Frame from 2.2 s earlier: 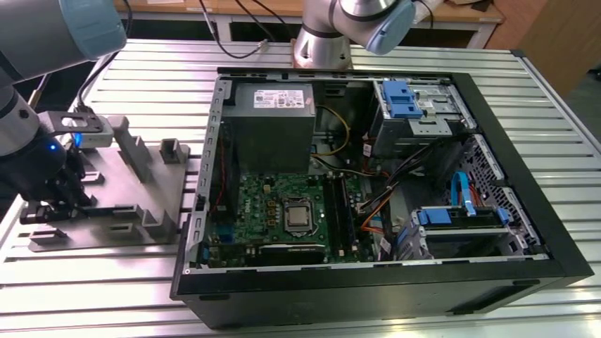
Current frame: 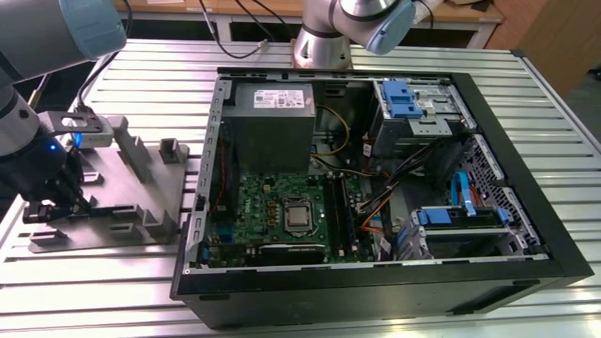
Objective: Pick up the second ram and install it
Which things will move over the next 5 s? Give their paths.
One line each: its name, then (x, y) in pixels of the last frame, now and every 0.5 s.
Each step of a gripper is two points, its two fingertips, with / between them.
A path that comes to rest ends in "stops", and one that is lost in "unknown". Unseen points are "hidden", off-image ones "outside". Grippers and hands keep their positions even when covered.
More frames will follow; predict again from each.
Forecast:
dark blue RAM stick: (88, 213) (88, 213) (87, 212) (85, 209) (84, 207) (82, 205) (81, 204) (78, 200) (75, 194) (69, 187) (61, 179)
gripper: (87, 215)/(87, 215) (88, 215)/(87, 215) (88, 215)/(87, 215) (85, 211)/(84, 212) (80, 208)/(80, 208) (80, 207)/(79, 208) (79, 207)/(79, 207) (75, 202)/(75, 203) (68, 196)/(68, 197) (60, 189)/(60, 190) (52, 181)/(52, 182)

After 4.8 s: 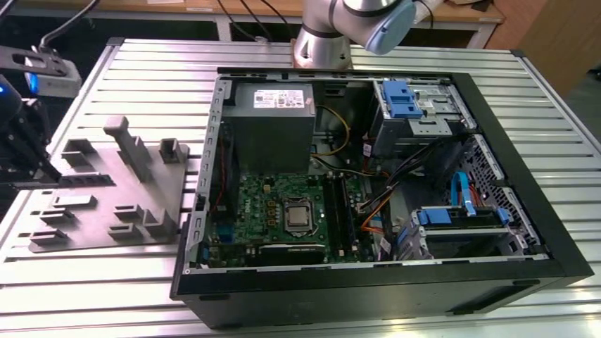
dark blue RAM stick: (64, 182) (57, 175) (52, 168) (46, 160) (38, 151) (29, 143) (24, 138) (22, 135) (24, 135) (29, 135) (37, 135)
gripper: (55, 184)/(55, 185) (48, 177)/(48, 178) (41, 171)/(41, 172) (34, 163)/(33, 164) (26, 155)/(25, 156) (18, 147)/(18, 148) (12, 140)/(11, 141) (10, 138)/(10, 139) (11, 138)/(11, 139) (19, 138)/(19, 139) (28, 138)/(27, 139)

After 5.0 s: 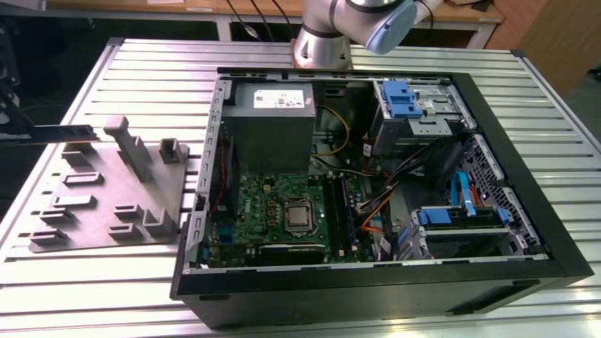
dark blue RAM stick: (37, 135) (49, 135) (61, 134) (71, 134) (82, 134) (92, 134) (103, 134) (107, 133) (106, 131) (108, 131) (119, 131)
gripper: (28, 138)/(27, 139) (38, 138)/(37, 139) (48, 138)/(47, 139) (57, 138)/(57, 139) (73, 138)/(73, 138) (83, 137)/(83, 138) (97, 137)/(97, 138) (103, 137)/(103, 138) (101, 133)/(100, 134) (101, 133)/(101, 134) (114, 133)/(113, 134)

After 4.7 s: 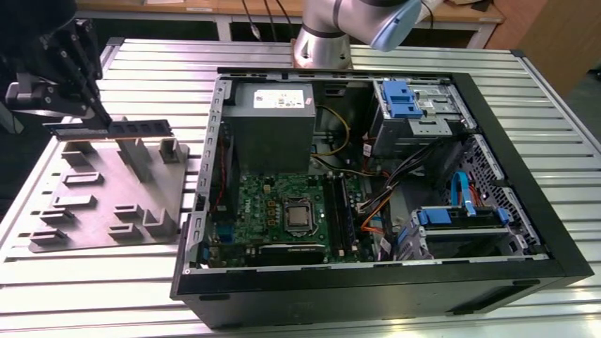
dark blue RAM stick: (109, 131) (125, 131) (142, 131) (159, 131) (178, 131) (199, 131) (218, 132) (237, 132) (255, 132) (274, 134) (291, 135)
gripper: (104, 133)/(104, 134) (121, 133)/(120, 134) (138, 133)/(138, 134) (156, 133)/(156, 134) (176, 133)/(175, 134) (195, 133)/(195, 134) (214, 134)/(214, 135) (233, 134)/(233, 135) (252, 134)/(252, 135) (271, 135)/(271, 136) (289, 135)/(289, 136)

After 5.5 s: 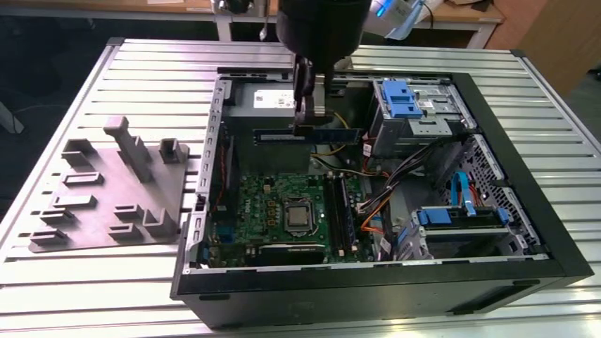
dark blue RAM stick: (307, 136) (308, 141) (309, 146) (309, 151) (308, 155) (308, 160) (307, 164) stops
gripper: (302, 138)/(302, 139) (304, 143)/(304, 144) (304, 147)/(304, 148) (304, 152)/(304, 153) (304, 156)/(304, 157) (303, 161)/(303, 162) (303, 166)/(303, 166) stops

